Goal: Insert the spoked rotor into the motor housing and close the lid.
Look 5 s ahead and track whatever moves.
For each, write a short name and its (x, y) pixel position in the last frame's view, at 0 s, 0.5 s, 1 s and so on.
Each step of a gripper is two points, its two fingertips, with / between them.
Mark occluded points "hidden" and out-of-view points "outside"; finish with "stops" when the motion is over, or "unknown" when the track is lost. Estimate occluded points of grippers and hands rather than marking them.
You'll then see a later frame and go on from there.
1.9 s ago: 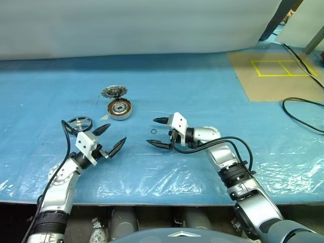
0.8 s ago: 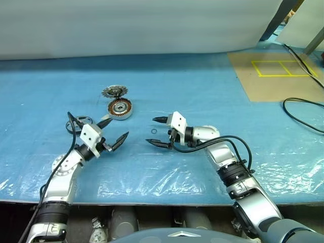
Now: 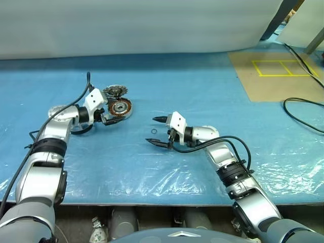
motor housing with copper coils: (120, 109) (121, 108) (123, 108) (123, 109) (123, 112) (124, 120) (126, 128) (127, 130) (128, 124) stops
round metal motor lid: (114, 92) (116, 91) (118, 91) (119, 92) (121, 95) (127, 103) (131, 112) (132, 115) (131, 107) stops
left gripper: (116, 100)/(126, 117) (117, 104)/(125, 121) (121, 105)/(128, 122) (124, 107)/(127, 120) (125, 110)/(124, 122) (126, 119)/(127, 131) (128, 127)/(132, 140) (129, 129)/(134, 140) (132, 120)/(140, 128) (126, 124)/(133, 133) (117, 123)/(125, 133)
right gripper: (152, 119)/(145, 139) (153, 118)/(146, 138) (153, 118)/(146, 139) (151, 117)/(144, 138) (150, 117)/(142, 137) (153, 115)/(145, 135) (154, 113)/(147, 134) (155, 111)/(148, 132) stops

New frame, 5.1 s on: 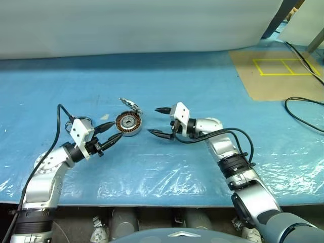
round metal motor lid: (131, 106) (131, 106) (131, 106) (131, 106) (128, 100) stops
small dark ring: (154, 131) (154, 131) (154, 131) hidden (154, 131) (154, 131) (154, 131) (154, 131) (154, 131) (156, 126) (150, 119)
left gripper: (115, 123)/(124, 133) (99, 128)/(110, 136) (103, 128)/(114, 136) (106, 125)/(116, 133) (107, 126)/(118, 134) (108, 128)/(119, 136) (110, 130)/(120, 138) stops
right gripper: (155, 109)/(148, 130) (154, 111)/(148, 132) (145, 120)/(140, 142) (134, 117)/(125, 135) (137, 101)/(126, 115) (150, 114)/(143, 133) (152, 125)/(146, 143) (154, 123)/(148, 142) (155, 125)/(149, 140) (156, 124)/(154, 128) (151, 117)/(148, 121)

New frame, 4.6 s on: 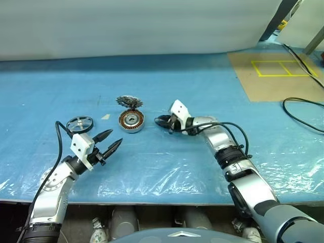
small dark ring: (157, 120) (148, 119) (139, 119) (131, 118) (131, 119) (130, 119) (130, 119) (130, 119) hidden hidden hidden
right gripper: (158, 117)/(155, 122) (149, 117)/(146, 121) (140, 116)/(137, 120) (133, 116)/(129, 120) (132, 116)/(128, 120) (132, 115)/(128, 120) (132, 111)/(126, 121) (130, 114)/(127, 118) (128, 117)/(125, 119) (126, 118)/(124, 120) (123, 118)/(122, 120)

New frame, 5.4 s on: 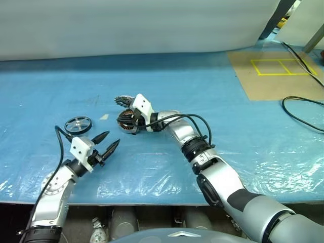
spoked rotor: (78, 125) (78, 125) (78, 125) (79, 125) (80, 125) (80, 126) (83, 125) (90, 120) (109, 109) (120, 109) (125, 111)
left gripper: (109, 131)/(120, 139) (93, 125)/(99, 135) (79, 116)/(80, 130) (78, 114)/(79, 128) (78, 116)/(80, 129) (78, 120)/(79, 132) (81, 119)/(82, 129) (88, 114)/(89, 124) (106, 103)/(106, 113) (119, 103)/(118, 113) (123, 105)/(122, 115)
right gripper: (117, 118)/(116, 120) (121, 123)/(120, 125) (124, 128)/(123, 130) (134, 134)/(134, 136) (133, 135)/(133, 137) (132, 134)/(132, 136) (132, 134)/(132, 136) (132, 134)/(132, 136) (132, 134)/(132, 135) (134, 131)/(134, 132) (143, 124)/(143, 125)

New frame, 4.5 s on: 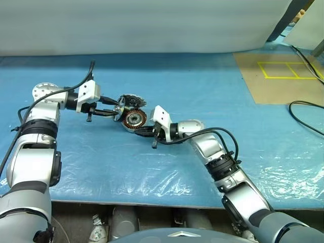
round metal motor lid: (133, 101) (133, 101) (133, 101) (132, 100) (129, 99) (125, 101) (135, 99) (134, 100) stops
spoked rotor: (120, 109) (125, 111) (130, 113) (130, 114) (130, 113) (130, 117) (136, 117) stops
left gripper: (119, 103)/(118, 113) (123, 105)/(122, 115) (127, 107)/(127, 117) (127, 108)/(127, 117) (127, 107)/(127, 117) (127, 110)/(125, 121) (130, 101)/(132, 119) (136, 105)/(140, 122) (139, 110)/(140, 118) (138, 111)/(137, 113) (135, 109)/(135, 111)
right gripper: (134, 131)/(134, 132) (143, 124)/(143, 125) (153, 117)/(153, 119) (155, 116)/(155, 117) (155, 116)/(155, 117) (154, 116)/(154, 117) stops

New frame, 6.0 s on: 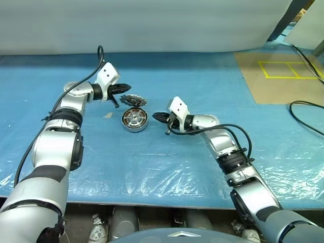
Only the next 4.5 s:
round metal motor lid: (134, 101) (134, 113) (136, 116) (134, 116) (131, 117) stops
left gripper: (131, 86)/(131, 88) (134, 105)/(134, 107) (141, 112)/(141, 114) (121, 81)/(121, 83) (104, 81)/(105, 83) (107, 104)/(108, 106) (110, 127)/(111, 129) (114, 133)/(115, 134) (117, 133)/(118, 135) (118, 134)/(119, 135)
right gripper: (152, 114)/(152, 116) (155, 114)/(155, 116) (154, 107)/(154, 109) (142, 104)/(138, 111) (136, 102)/(128, 116) (134, 104)/(125, 118) (132, 106)/(122, 121) stops

